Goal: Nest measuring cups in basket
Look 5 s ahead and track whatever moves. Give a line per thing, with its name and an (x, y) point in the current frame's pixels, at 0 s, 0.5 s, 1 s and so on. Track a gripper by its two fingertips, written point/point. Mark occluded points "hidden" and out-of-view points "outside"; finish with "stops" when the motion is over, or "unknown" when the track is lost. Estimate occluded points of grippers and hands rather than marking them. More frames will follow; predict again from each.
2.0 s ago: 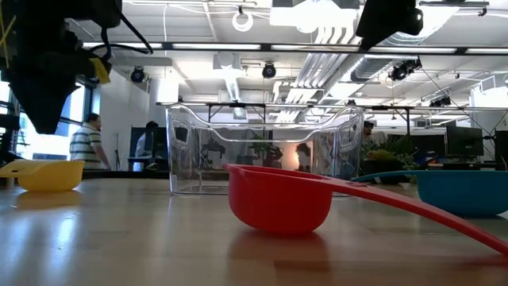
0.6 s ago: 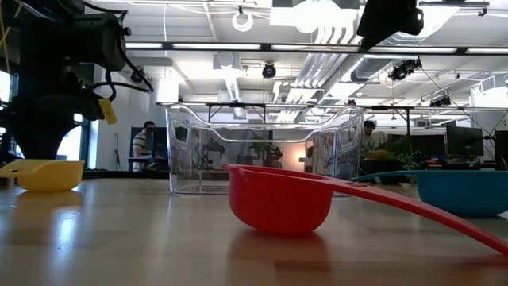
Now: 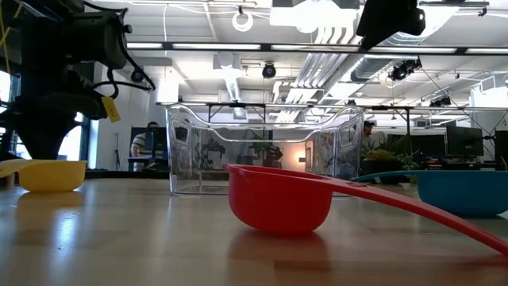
yellow measuring cup: (46, 174) (73, 139) (89, 82) (81, 44) hidden hidden hidden (74, 31) (96, 51) (118, 45) (143, 47)
robot's left gripper: (45, 173)/(46, 173) (86, 137)/(86, 137) (102, 89)/(102, 89) (89, 47)/(89, 46) (87, 4)/(87, 4) outside outside (81, 44)/(82, 44) (103, 63)/(103, 62) (126, 55)/(126, 55) (153, 47)/(153, 46)
robot's right gripper: (359, 37)/(364, 49) (361, 36)/(365, 49) (330, 3)/(339, 26) outside outside outside outside (188, 4)/(207, 30) (169, 32)/(191, 57) (160, 30)/(183, 57) (161, 33)/(185, 59)

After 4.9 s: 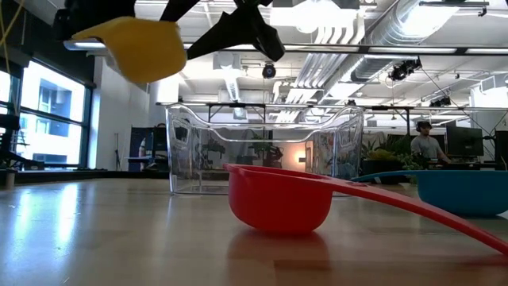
yellow measuring cup: (141, 48) (149, 40) (150, 36) (155, 35) (159, 34) (162, 32) (165, 29) (167, 29) (166, 28) (164, 27) (162, 26)
robot's left gripper: (149, 50)/(149, 50) (157, 44)/(158, 44) (163, 42)/(164, 42) (161, 41)/(161, 39) (154, 50)/(160, 36) (153, 31)/(157, 13) outside outside outside outside outside
robot's right gripper: (161, 32)/(185, 58) (168, 41)/(185, 59) (178, 51)/(183, 57) (181, 56)/(182, 56) (182, 57)/(182, 57) (184, 56)/(184, 56) (183, 55)/(184, 55) (183, 53)/(183, 54) (183, 53)/(183, 54) (179, 50)/(179, 50) (176, 47)/(177, 48)

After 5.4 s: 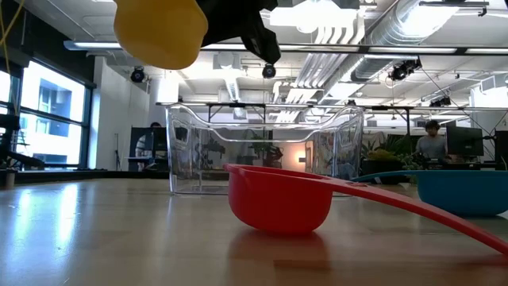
yellow measuring cup: (160, 25) (163, 28) (166, 30) (144, 7) hidden hidden hidden (56, 2) (41, 14) (34, 56) (38, 91)
orange measuring cup: hidden (9, 173) (21, 176) stops
green measuring cup: hidden (25, 141) (36, 141) stops
purple measuring cup: hidden (38, 131) (48, 130) stops
robot's right gripper: (177, 48)/(177, 48) (177, 53)/(178, 54) (181, 57)/(181, 57) (162, 33)/(162, 33) outside outside outside outside (17, 6)/(18, 6) (7, 49)/(7, 50) (11, 65)/(11, 65)

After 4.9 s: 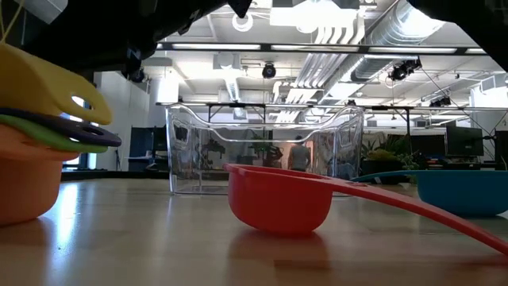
yellow measuring cup: (38, 89) (37, 97) (37, 105) (36, 114) (36, 114) (36, 121) stops
robot's right gripper: (12, 66)/(12, 66) (11, 65)/(13, 67) (13, 67)/(16, 69) (10, 60)/(18, 66) (29, 59)/(36, 67) (21, 97)/(30, 103) (37, 69)/(45, 77) (150, 19)/(150, 29) (263, 2)/(261, 10) outside (387, 11)/(387, 15)

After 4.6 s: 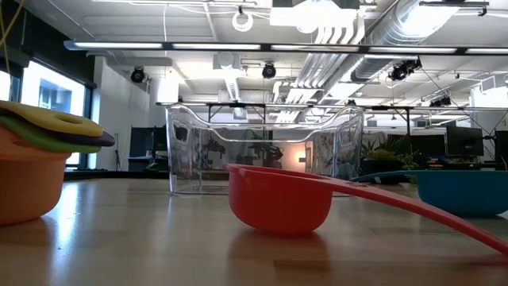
teal measuring cup: (459, 191) (459, 191) (459, 191) (459, 191) (459, 191) (459, 191) (462, 190) (469, 189) (469, 159) (444, 73) hidden
robot's right gripper: outside (398, 22)/(398, 26) (455, 98)/(458, 101) (456, 125)/(466, 133) (449, 128)/(459, 143) (476, 154)/(485, 162) (483, 186)/(492, 191) (490, 193)/(494, 195) (481, 177)/(481, 177) (458, 96)/(458, 97) (364, 36)/(364, 36)

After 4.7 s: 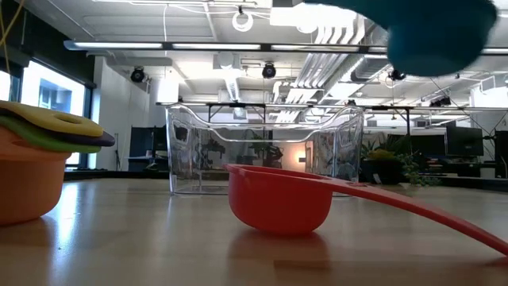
teal measuring cup: (429, 29) hidden hidden hidden (284, 2) (288, 17) (289, 19) (267, 24) (256, 22) (249, 21) (245, 22)
robot's right gripper: (423, 65)/(423, 66) (324, 14)/(324, 15) outside outside outside (281, 37)/(281, 38) (281, 41)/(281, 41) (264, 45)/(264, 46) (249, 37)/(249, 37) (252, 37)/(252, 37) (246, 37)/(247, 37)

